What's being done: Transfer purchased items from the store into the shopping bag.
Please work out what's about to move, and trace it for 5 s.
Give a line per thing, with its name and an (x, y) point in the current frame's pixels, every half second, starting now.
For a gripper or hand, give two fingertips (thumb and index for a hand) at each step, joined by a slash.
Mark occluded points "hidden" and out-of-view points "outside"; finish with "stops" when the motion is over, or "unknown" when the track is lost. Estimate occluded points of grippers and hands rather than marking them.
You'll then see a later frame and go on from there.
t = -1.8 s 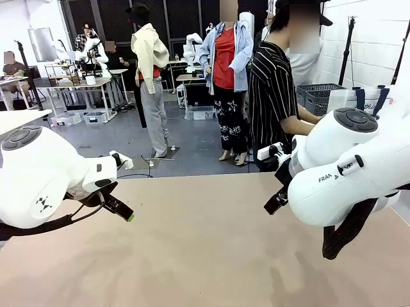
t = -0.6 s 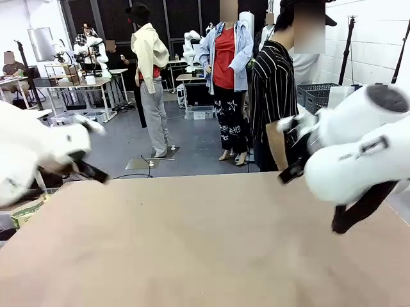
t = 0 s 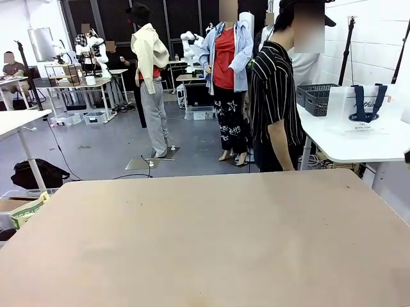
translucent white shopping bag with navy handles: (361, 110) (361, 110) (361, 110) (361, 110) (361, 110) (346, 105) (328, 98) (300, 98) (261, 109) (233, 126) (210, 142)
hand on the left: (299, 184)/(295, 193) (299, 184)/(295, 193) (302, 177)/(300, 186) (316, 146)/(320, 152) (330, 114)/(340, 118) (317, 106)/(327, 108) (297, 104)/(306, 105) (267, 106)/(275, 106) (229, 112)/(236, 113) (217, 119)/(217, 120) (204, 128)/(199, 131)
hand on the right: outside outside outside outside outside outside outside (276, 152)/(278, 157) (266, 160)/(268, 165) (267, 171)/(270, 177) (265, 178)/(269, 184)
robot's right gripper: outside outside/(404, 160) stops

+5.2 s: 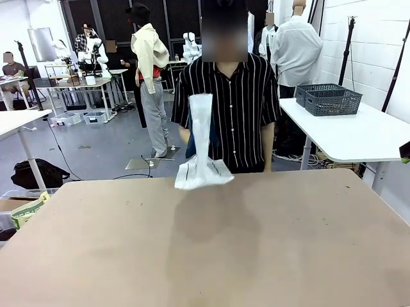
translucent white shopping bag with navy handles: (202, 148) (202, 212) (202, 212) (202, 212) (202, 212) (202, 212) (202, 212) (202, 212) (202, 212) (202, 212) (203, 209)
hand on the left: (198, 133)/(193, 136) (200, 159)/(193, 166) (193, 172)/(188, 179) (188, 182)/(184, 190) (187, 182)/(183, 190) (186, 182)/(183, 190) (185, 182)/(182, 190) outside (272, 164)/(275, 169) outside (322, 114)/(327, 115)
hand on the right: (264, 180)/(267, 186) (261, 179)/(265, 186) (257, 180)/(261, 187) (254, 180)/(258, 187) (255, 179)/(259, 186) (256, 177)/(259, 184) (256, 176)/(260, 183) outside outside outside outside
robot's left gripper: outside outside (0, 147)/outside (111, 99)/(88, 87) (153, 104)/(134, 92) (171, 108)/(151, 100) (206, 125)/(189, 119) (210, 137)/(194, 132) (211, 148)/(196, 143) (210, 152)/(197, 149) (206, 152)/(201, 151)
robot's right gripper: outside/(405, 160) outside/(405, 160) outside/(402, 157) (338, 105)/(309, 111) (284, 105)/(258, 115) (274, 114)/(249, 125) (234, 133)/(210, 145) (225, 151)/(201, 163) (224, 162)/(201, 173) (221, 167)/(202, 177) (216, 171)/(209, 175)

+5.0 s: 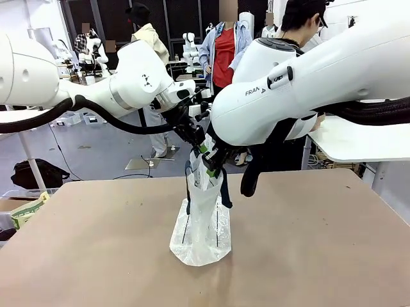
translucent white shopping bag with navy handles: (203, 209) (206, 196) (191, 191) (177, 191) (181, 191) (186, 193) stops
dark grey plastic basket: hidden hidden hidden (332, 104) (328, 108) hidden hidden (311, 113) (290, 124) (265, 137) (267, 155)
hand on the left: (322, 114)/(327, 115) outside outside (330, 114)/(338, 116) (326, 115)/(335, 118) outside outside outside outside outside outside
robot's left gripper: (206, 152)/(201, 151) (193, 149)/(192, 149) (151, 157)/(151, 157) (117, 159)/(117, 159) (137, 155)/(137, 155) (156, 154)/(156, 154) stops
robot's right gripper: (216, 171)/(209, 175) (219, 171)/(219, 171) (225, 170)/(225, 171) (228, 169)/(228, 170) (220, 169)/(219, 169) (219, 172)/(218, 172) stops

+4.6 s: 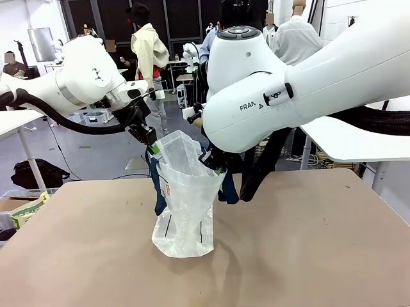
dark grey plastic basket: (259, 139) (269, 159) (279, 179) (285, 191) stops
hand on the left: outside outside (244, 155)/(243, 168) (244, 157)/(243, 171) (244, 157)/(243, 171) (244, 157)/(243, 171) (244, 157)/(243, 171) (245, 157)/(242, 171) (274, 174)/(271, 183) (292, 182)/(287, 188) (290, 177)/(281, 185)

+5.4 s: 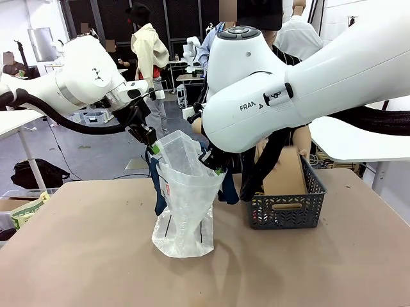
brown spiral notebook: (283, 177) (222, 108) (190, 116) (182, 161) (176, 180) (174, 184) stops
white marker pen: hidden (273, 204) (273, 204) (273, 204) (273, 204) (275, 204) (277, 203) (279, 202) (280, 201) hidden (193, 142)
yellow utility knife: (270, 195) (270, 195) (270, 195) (270, 195) (270, 195) (270, 193) (269, 192) (268, 189) (266, 185) hidden (188, 116)
hand on the left: (281, 157)/(276, 168) (214, 102)/(211, 101) (194, 102)/(188, 97) (193, 121)/(183, 123) (251, 141)/(247, 151) (272, 160)/(268, 170) (280, 179)/(274, 187) (286, 194)/(279, 200) (285, 193)/(279, 198) outside (198, 137)/(189, 141)

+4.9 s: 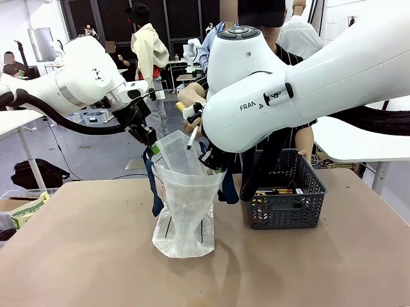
white marker pen: (193, 135) (189, 171) hidden hidden hidden hidden hidden hidden hidden hidden hidden
yellow-handled screwdriver: (274, 193) (274, 193) (274, 193) (274, 193) (275, 191) (277, 190) (280, 181) (281, 160) hidden hidden (179, 237)
yellow and black tape measure: (258, 198) (258, 198) (258, 198) (258, 198) (258, 198) (259, 197) (259, 195) (259, 186) stops
hand on the left: (200, 130)/(190, 132) (193, 168)/(182, 175) (197, 132)/(188, 141) (265, 172)/(259, 178) (280, 185)/(273, 189) (282, 190)/(274, 193) (281, 183)/(273, 187) (282, 162)/(272, 166) outside outside (199, 145)/(178, 153)

